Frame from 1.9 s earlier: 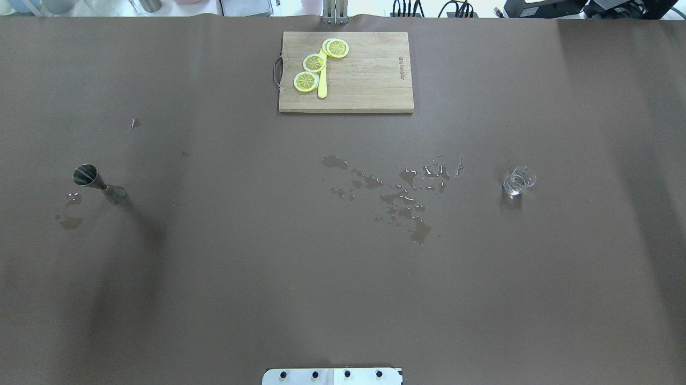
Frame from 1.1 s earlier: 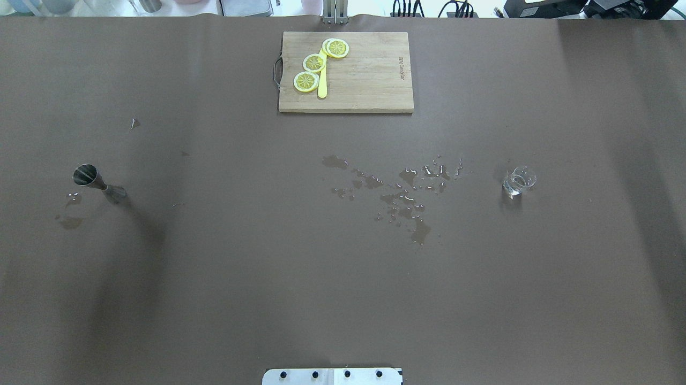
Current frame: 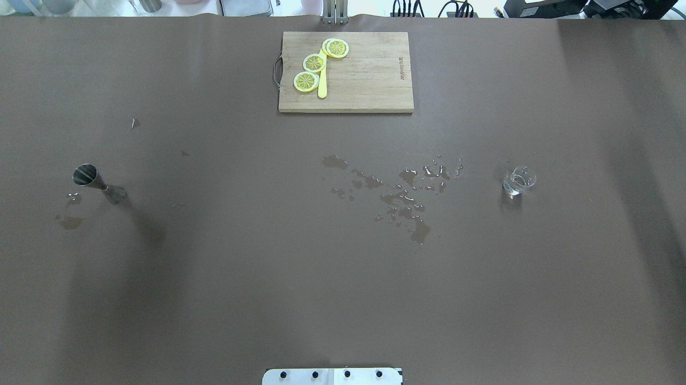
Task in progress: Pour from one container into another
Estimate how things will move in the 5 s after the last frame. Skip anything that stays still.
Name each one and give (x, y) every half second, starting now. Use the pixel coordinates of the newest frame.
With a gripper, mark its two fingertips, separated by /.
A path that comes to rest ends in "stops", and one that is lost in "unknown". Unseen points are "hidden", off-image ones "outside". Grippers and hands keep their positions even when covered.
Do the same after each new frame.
robot's left gripper: outside outside outside outside outside/(20, 163) outside/(48, 204) (21, 243)/(70, 224) (44, 242)/(94, 229) (45, 219)/(93, 208) (60, 208)/(104, 201) (57, 203)/(102, 198)
robot's right gripper: outside outside outside (660, 129)/(685, 112) (645, 131)/(666, 109) (644, 146)/(656, 119) (646, 163)/(651, 130) (645, 180)/(643, 144) (637, 188)/(633, 151) (613, 188)/(610, 152) (585, 189)/(586, 154)

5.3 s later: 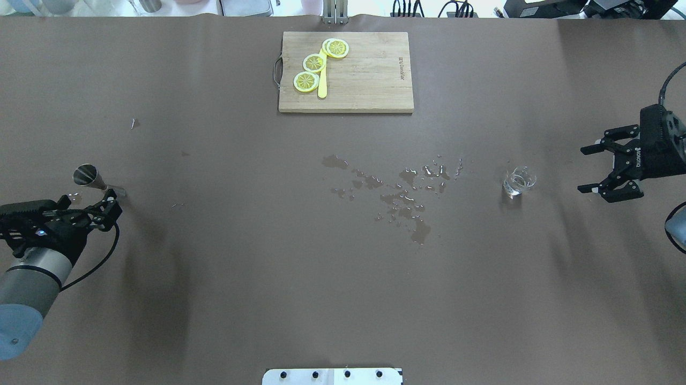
steel double jigger: (100, 184) (100, 184) (100, 184) (100, 184) (99, 184) (96, 182) (68, 156) (120, 126) (176, 123) (228, 129) (261, 145)
robot's left gripper: (68, 199)/(111, 193) (65, 190)/(109, 185) (80, 186)/(122, 181) (84, 187)/(124, 183) (83, 188)/(119, 184) (92, 183)/(110, 181) (72, 161)/(82, 161) (104, 131)/(114, 133) (188, 121)/(196, 125) (226, 129)/(233, 135) (253, 138)/(259, 144)
robot's right gripper: (579, 188)/(581, 153) (565, 187)/(569, 153) (555, 184)/(559, 150) (540, 192)/(545, 159) (536, 198)/(540, 164) (539, 203)/(542, 169) (533, 201)/(535, 167) (526, 201)/(529, 168) (522, 203)/(526, 170) (517, 199)/(521, 167) (514, 198)/(517, 167)

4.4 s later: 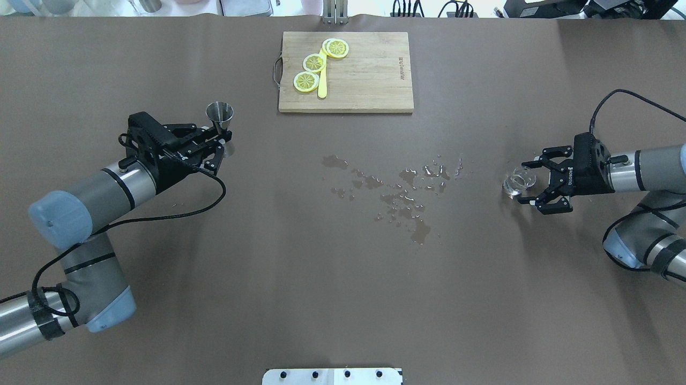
steel double jigger: (223, 127) (256, 143) (290, 159) (314, 175) (322, 179) (326, 182) (328, 184) (320, 187) (316, 189) (315, 187) (323, 175)
small clear glass cup: (519, 182) (519, 182) (519, 182) (519, 182) (519, 183) (518, 182) (516, 181) (521, 172) (524, 167) (526, 164) (527, 162)
robot's left gripper: (221, 127)/(228, 133) (249, 137)/(256, 143) (288, 156)/(294, 163) (317, 175)/(323, 181) (325, 179)/(331, 186) (327, 180)/(332, 187) (330, 183)/(335, 190) (326, 186)/(331, 193) (318, 191)/(322, 199) (318, 189)/(323, 197) (327, 172)/(333, 180)
robot's right gripper: (518, 200)/(522, 168) (514, 198)/(518, 166) (512, 197)/(515, 170) (510, 194)/(512, 174) (510, 193)/(512, 176) (509, 193)/(511, 175) (508, 191)/(510, 173) (509, 184)/(512, 166) (516, 180)/(519, 162) (514, 177)/(517, 159) (514, 173)/(517, 155)

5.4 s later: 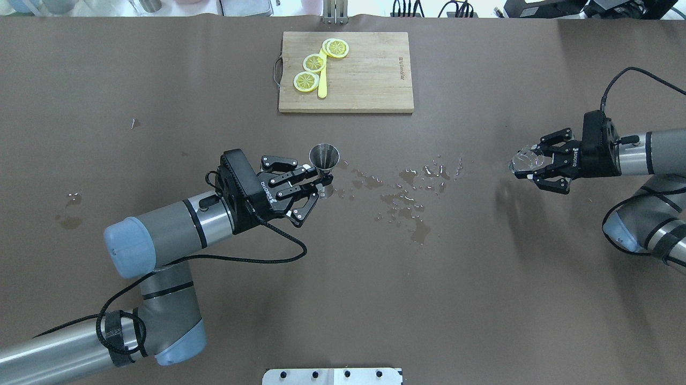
steel double jigger: (325, 170) (326, 180) (328, 193) (337, 198) (354, 195) (371, 192) (386, 191) stops
small clear glass cup: (527, 161) (532, 160) (532, 157) (527, 151) (517, 144) (503, 137) (481, 131) (466, 132) (456, 141) (439, 156) (426, 171)
robot's left gripper: (327, 169)/(332, 178) (327, 181)/(332, 190) (330, 199)/(335, 207) (332, 199)/(336, 207) (347, 197)/(352, 205) (382, 189)/(387, 197) stops
robot's right gripper: (517, 176)/(519, 157) (524, 173)/(525, 154) (524, 170)/(525, 151) (518, 168)/(519, 148) (506, 159)/(508, 140) (488, 150)/(490, 130) (470, 146)/(471, 124) (457, 150)/(458, 127) (450, 159)/(450, 136) (433, 174)/(431, 150) (424, 190)/(422, 166)

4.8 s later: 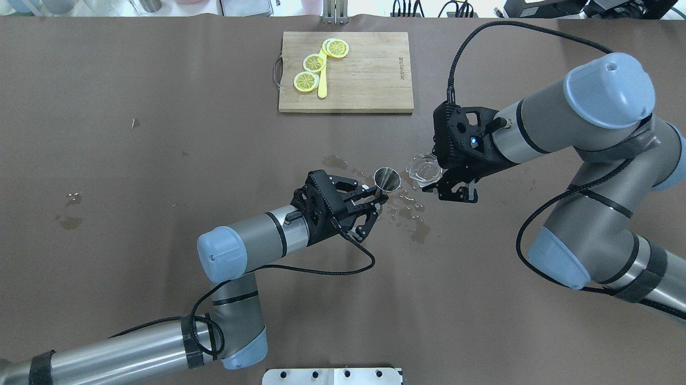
small clear glass cup: (427, 171) (424, 172) (422, 173) (421, 171) (421, 169) (418, 169) (414, 169) (411, 168) (410, 169) (408, 171) (404, 174)

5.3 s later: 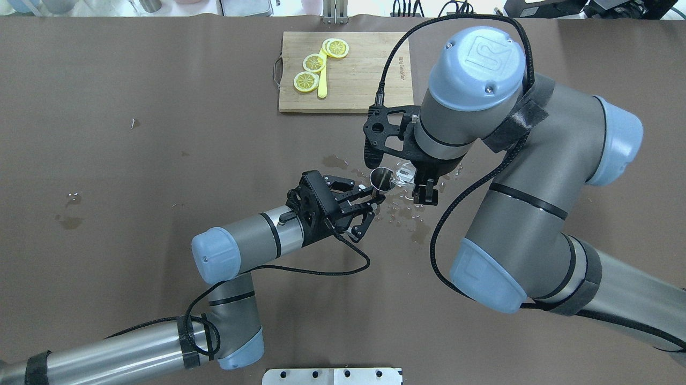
steel double jigger: (378, 191) (378, 191) (378, 191) (378, 191) (378, 190) (371, 182) (347, 154) (309, 109) (258, 95) (225, 94) (220, 84)
small clear glass cup: (402, 174) (400, 172) (398, 169) (409, 160) (432, 145) (442, 142) (467, 136) (501, 115) (505, 111) (508, 113) (518, 128)
robot's left gripper: (379, 190)/(384, 198) (379, 190)/(384, 198) (379, 190)/(384, 198) (379, 189)/(384, 197) (378, 189)/(384, 197) (370, 181)/(376, 189) (344, 136)/(350, 144) (313, 107)/(320, 115) (262, 95)/(268, 102) (228, 94)/(235, 101) (222, 85)/(229, 91)
robot's right gripper: (418, 195)/(419, 171) (415, 194)/(416, 169) (412, 191)/(413, 166) (417, 183)/(418, 157) (439, 172)/(439, 145) (453, 165)/(453, 138) (469, 153)/(468, 128) (495, 136)/(494, 113) (493, 131)/(496, 109) (497, 134)/(501, 113) (506, 144)/(508, 124)

